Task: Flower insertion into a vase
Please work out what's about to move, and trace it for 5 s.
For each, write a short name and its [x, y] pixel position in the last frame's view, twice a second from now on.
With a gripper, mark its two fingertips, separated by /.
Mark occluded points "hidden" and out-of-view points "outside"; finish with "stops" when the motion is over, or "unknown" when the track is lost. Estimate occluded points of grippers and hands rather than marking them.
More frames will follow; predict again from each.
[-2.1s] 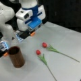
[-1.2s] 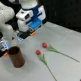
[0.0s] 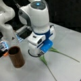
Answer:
red tulip: [46, 65] [46, 65] [46, 65] [46, 65] [46, 65] [46, 65] [46, 65] [46, 65] [47, 67] [47, 63] [46, 55]
gripper: [41, 54]/[48, 46] [42, 58]/[49, 51] [42, 61]/[49, 53] [42, 63]/[49, 55] [43, 67]/[50, 59] [45, 71]/[51, 63] [46, 72]/[52, 64] [48, 70]/[51, 67] [49, 68]/[49, 68] [48, 65]/[48, 64] [47, 56]/[48, 55]

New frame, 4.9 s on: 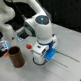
red tulip: [46, 56] [46, 50] [46, 46] [44, 38] [42, 31] [36, 27] [25, 28] [14, 29] [4, 32] [0, 33] [6, 39]
gripper: [48, 57]/[48, 57] [48, 51]/[48, 51] [47, 47]/[48, 47] [45, 39]/[46, 38] [44, 32]/[44, 32] [39, 28]/[39, 27] [27, 29]/[27, 29] [17, 31]/[17, 31] [7, 34]/[8, 34] [2, 35]/[3, 35] outside

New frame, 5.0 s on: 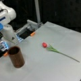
red tulip: [6, 39] [7, 40] [7, 40] [7, 40] [6, 41] [3, 39] [2, 37] [2, 38] [3, 40] [6, 42] [7, 44]
gripper: outside outside outside outside outside outside outside/[0, 36] [1, 38]/[2, 38] [3, 41]/[4, 40] [8, 44]/[8, 44] [9, 45]/[10, 45]

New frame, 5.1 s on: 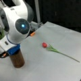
red tulip: [7, 44] [8, 47] stops
gripper: [9, 46]/[10, 45] [6, 48]/[14, 42] [9, 47]/[18, 40] [15, 45]/[23, 38] [22, 37]/[30, 30] [33, 31]/[40, 25] [40, 33]/[47, 28] [45, 38]/[51, 32] [48, 41]/[54, 36] [51, 44]/[57, 38] [51, 46]/[57, 40]

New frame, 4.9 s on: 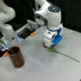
gripper: [51, 46]/[57, 40] [52, 48]/[57, 42] [53, 49]/[59, 43] [54, 51]/[60, 45] [55, 53]/[61, 47] [56, 54]/[61, 47] [56, 55]/[62, 48] [56, 56]/[62, 50] [55, 57]/[61, 51] [57, 53]/[59, 51] [57, 46]/[57, 46]

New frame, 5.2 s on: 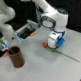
gripper: [56, 45]/[56, 45] [55, 43]/[55, 43] [54, 45]/[57, 42] [53, 48]/[59, 43] [55, 53]/[61, 47] [56, 55]/[62, 49] [56, 56]/[62, 50] [57, 57]/[62, 52] [60, 54]/[62, 53] [61, 54]/[61, 54] [59, 50]/[59, 50]

